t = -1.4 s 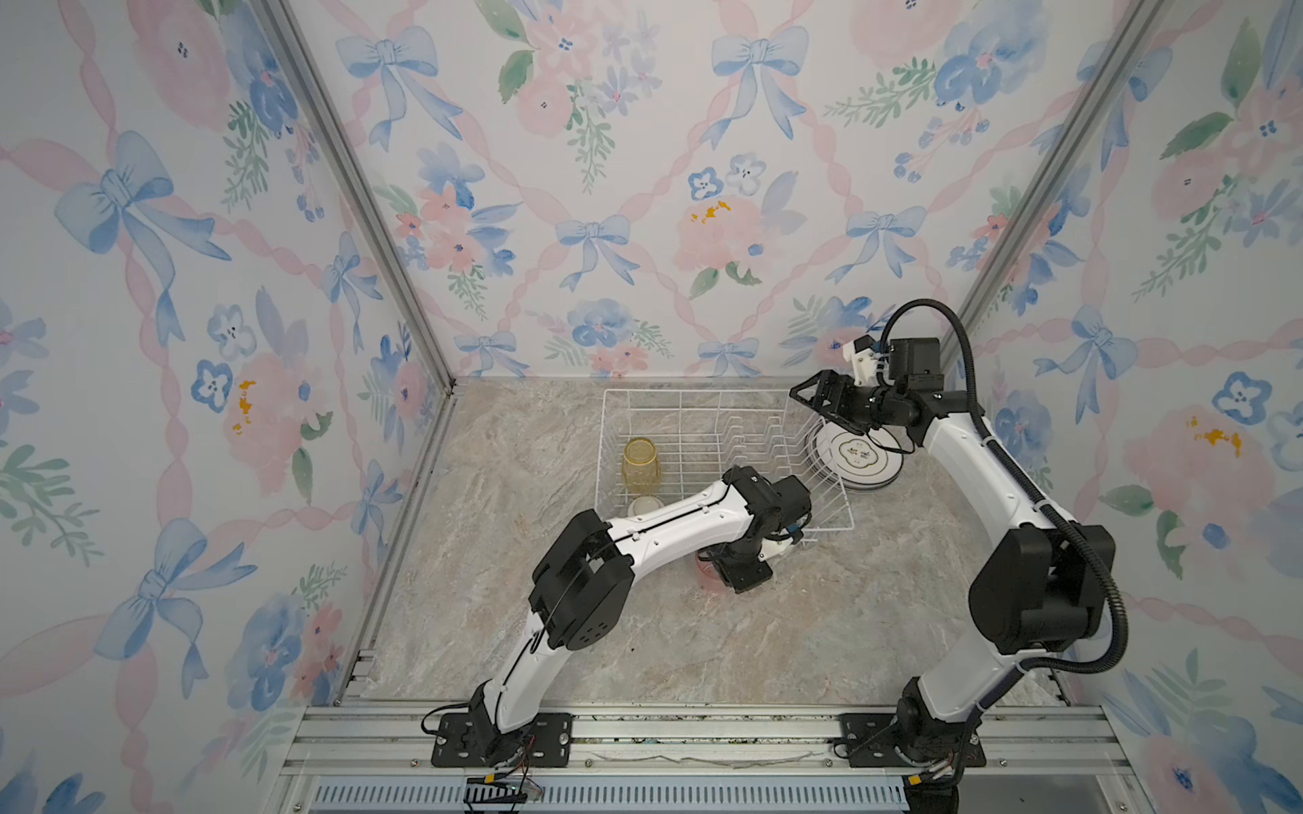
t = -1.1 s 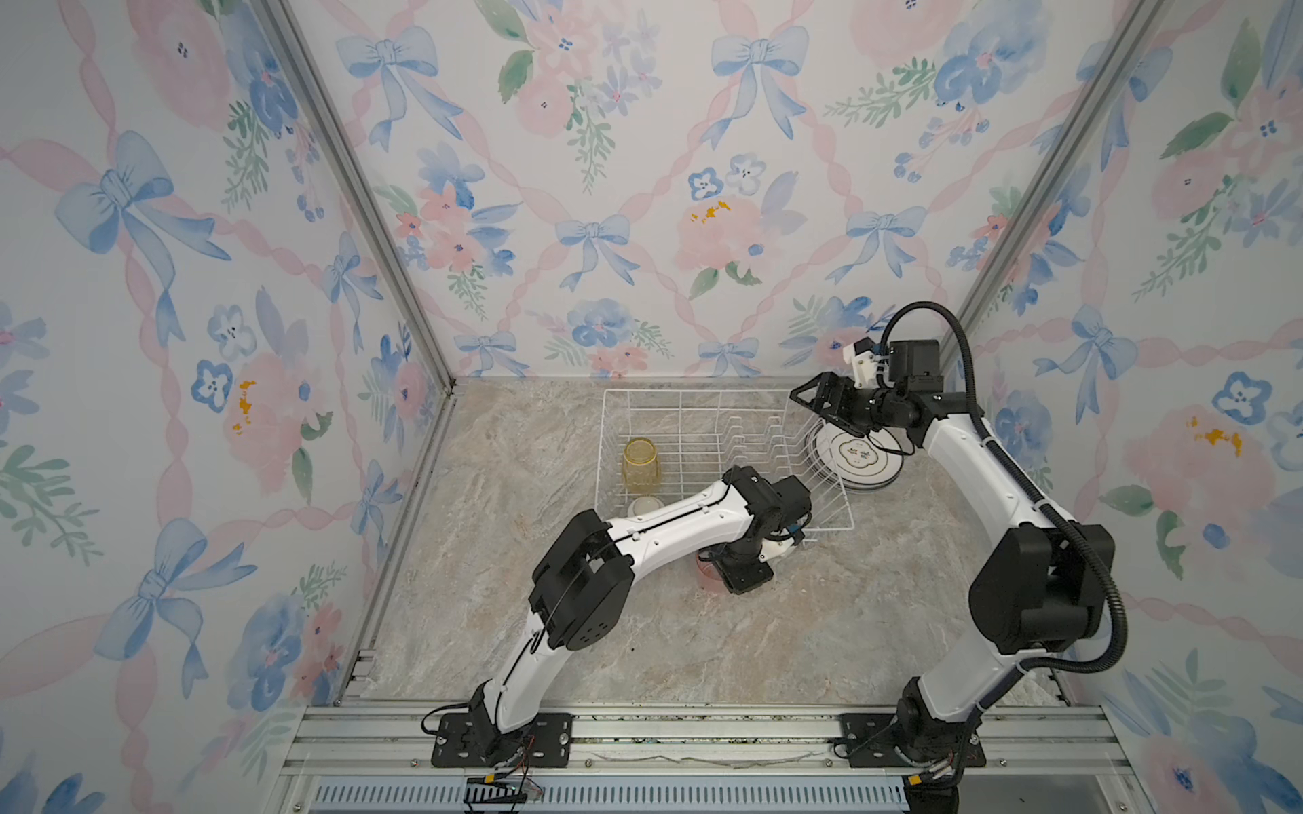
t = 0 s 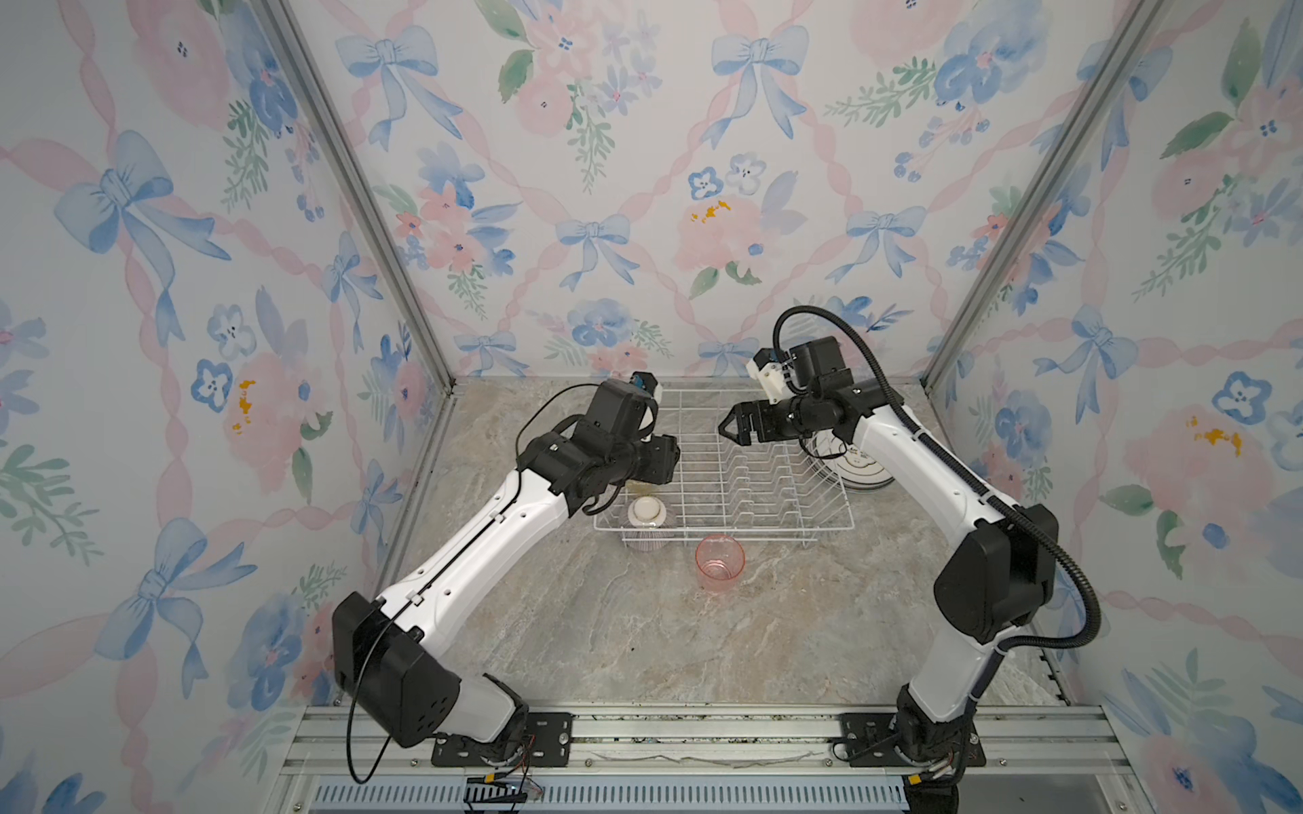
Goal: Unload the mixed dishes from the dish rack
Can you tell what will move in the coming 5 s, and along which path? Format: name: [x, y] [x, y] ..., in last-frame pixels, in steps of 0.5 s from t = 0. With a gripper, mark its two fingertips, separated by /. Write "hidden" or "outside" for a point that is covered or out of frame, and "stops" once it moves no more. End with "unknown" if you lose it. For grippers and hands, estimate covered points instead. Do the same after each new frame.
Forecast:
yellow glass cup: [641, 464] [641, 464] [641, 464] [641, 464] [644, 466] [649, 465] [678, 415] [676, 413] [674, 409] [666, 400] [652, 404]
robot's left gripper: [647, 450]/[679, 455] [604, 462]/[631, 452] [588, 450]/[612, 437] [581, 449]/[604, 436] [581, 452]/[602, 438] [587, 453]/[608, 441] [606, 450]/[621, 441] [644, 420]/[654, 414] [650, 416]/[659, 410] stops
robot's right gripper: [722, 430]/[760, 425] [650, 454]/[688, 435] [631, 474]/[666, 452] [618, 473]/[655, 452] [615, 471]/[650, 454] [626, 465]/[656, 451] [659, 398]/[688, 401] [656, 398]/[674, 416] [661, 380]/[673, 402] [659, 373]/[671, 395] [636, 383]/[644, 406]

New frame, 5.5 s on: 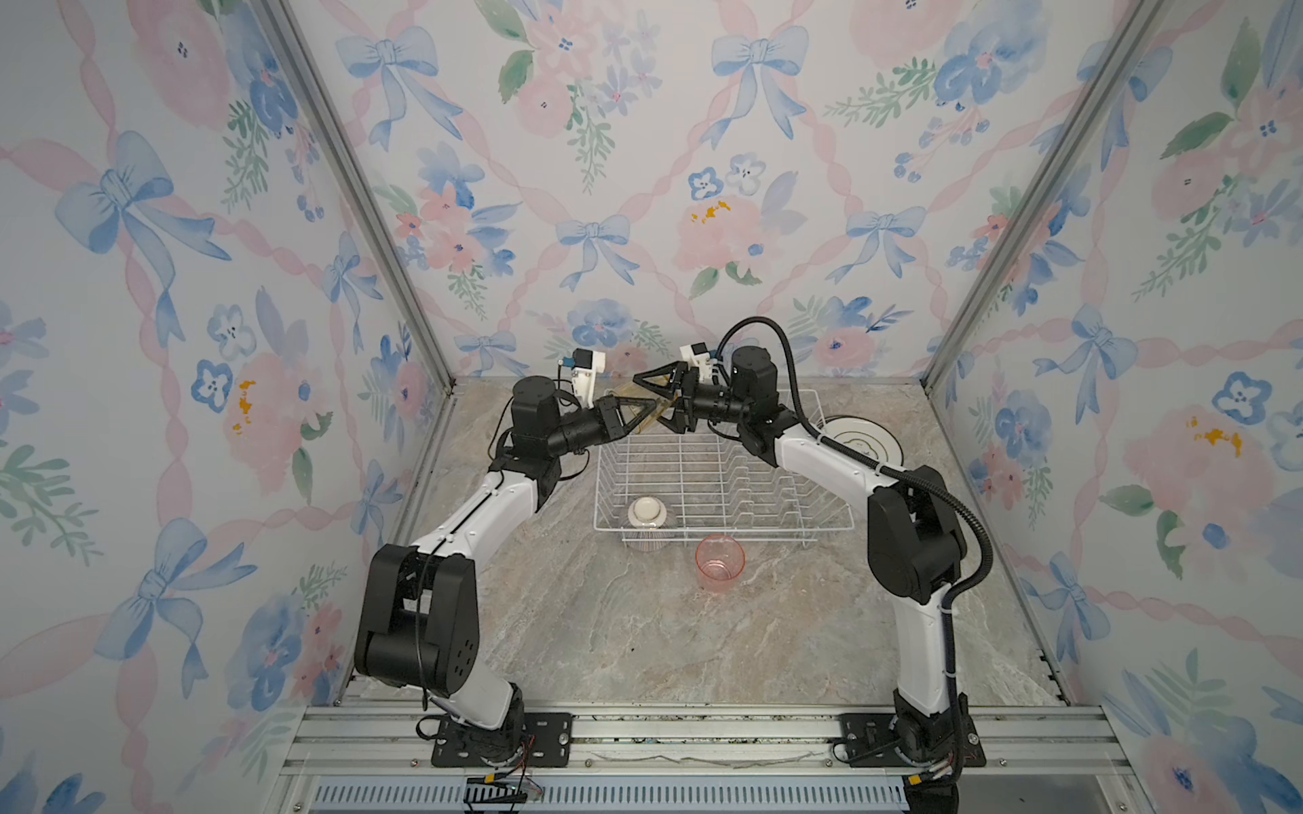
yellow glass cup: [647, 407] [666, 424] hidden [664, 564] stops
robot's left gripper: [652, 406]/[653, 405] [670, 432]/[671, 433] [706, 505]/[708, 507] [688, 585]/[690, 586] [680, 586]/[681, 587] [682, 582]/[684, 583] [681, 576]/[690, 583] [682, 566]/[701, 579] [689, 528]/[710, 540] [606, 442]/[630, 440] [595, 427]/[618, 422]
robot's right gripper: [637, 379]/[643, 404] [703, 355]/[719, 384] [745, 359]/[772, 379] [767, 362]/[793, 383] [773, 371]/[798, 392] [780, 377]/[806, 398] [782, 376]/[808, 397] [781, 377]/[808, 398] [768, 385]/[799, 401] [680, 464]/[718, 451] [638, 510]/[673, 490]

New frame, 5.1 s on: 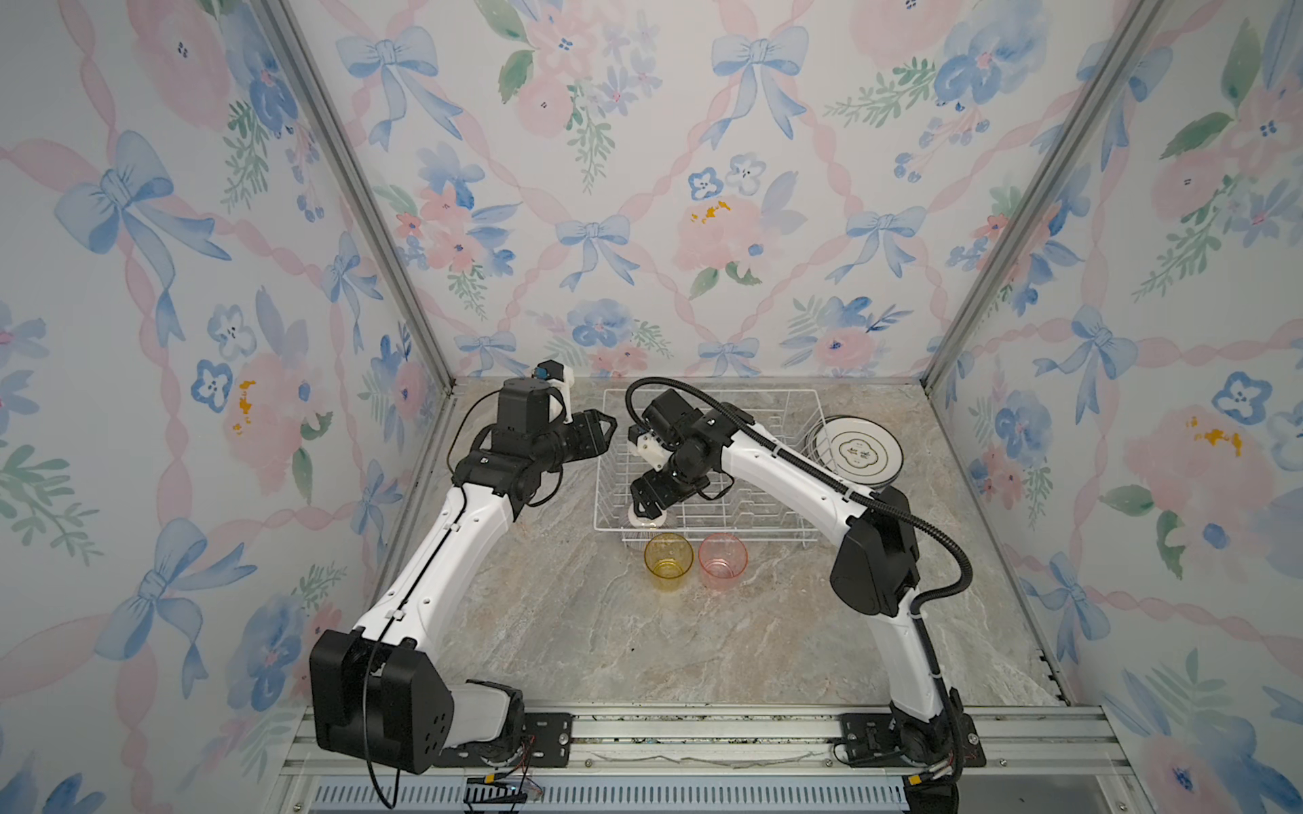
mauve bowl with white base: [647, 515] [647, 515] [647, 515] [647, 514] [646, 513] [663, 492] [679, 462] [675, 443] [662, 433] [651, 476] [656, 499]
robot's left gripper: [592, 428]/[614, 422] [582, 426]/[603, 420] [580, 426]/[601, 419] [579, 428]/[599, 421] [582, 431]/[602, 425] [586, 435]/[606, 429] [613, 450]/[631, 444] [633, 449]/[649, 442] [644, 437]/[653, 431] [649, 425]/[649, 425] [662, 409]/[663, 409]
robot's right gripper: [637, 513]/[670, 493] [631, 523]/[664, 501] [633, 522]/[663, 503] [638, 521]/[661, 506] [641, 520]/[660, 505] [660, 487]/[681, 479] [676, 458]/[696, 457] [675, 431]/[693, 436] [671, 425]/[685, 434] [667, 413]/[673, 419] [684, 405]/[693, 407]

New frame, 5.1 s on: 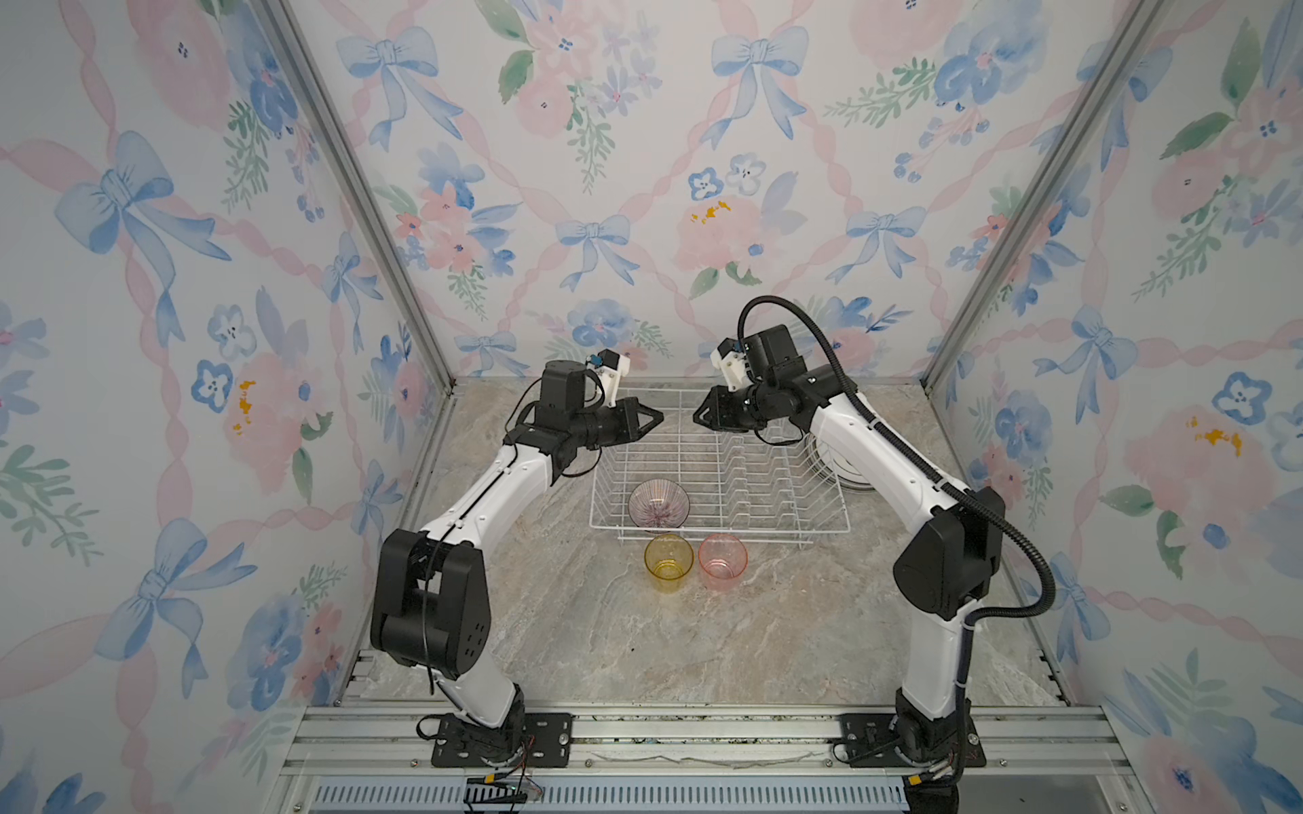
mauve bowl with white base: [658, 505] [658, 505] [658, 505] [655, 506] [651, 507] [663, 484] [724, 496] [798, 552] [786, 584] [775, 576] [774, 574]
robot's left gripper: [660, 417]/[661, 416] [641, 422]/[642, 422] [634, 425]/[636, 425] [621, 430]/[623, 430] [617, 431]/[619, 431] [617, 436]/[619, 435] [617, 439]/[619, 439] [617, 435]/[620, 435] [615, 446]/[618, 446] stops
robot's right gripper: [693, 418]/[704, 419] [690, 476]/[704, 473] [681, 497]/[700, 493] [669, 507]/[683, 503] [675, 504]/[677, 503] [681, 487]/[683, 486] [741, 444]/[743, 444] [839, 557]/[842, 557] [817, 593]/[820, 594] [800, 581]/[802, 581] [796, 581]/[808, 582]

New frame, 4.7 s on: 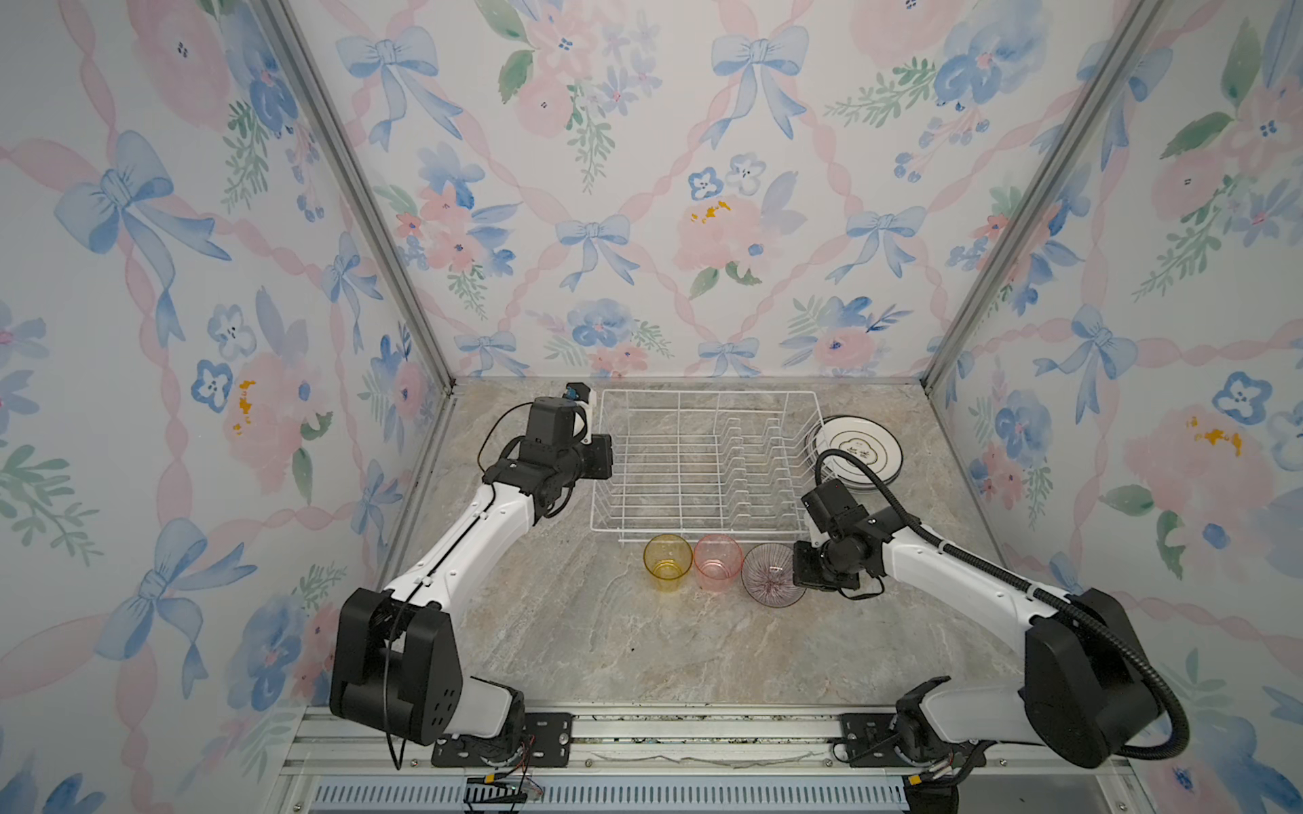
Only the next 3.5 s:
robot's left gripper: [606, 447]/[609, 447] [606, 451]/[610, 451] [595, 454]/[601, 454] [513, 468]/[567, 464] [493, 499]/[545, 494] stops
robot's right gripper: [801, 579]/[803, 580] [794, 579]/[815, 582] [810, 553]/[845, 555] [930, 463]/[988, 490] [952, 458]/[1005, 490] [897, 469]/[951, 484] [849, 479]/[900, 486] [845, 493]/[895, 499]

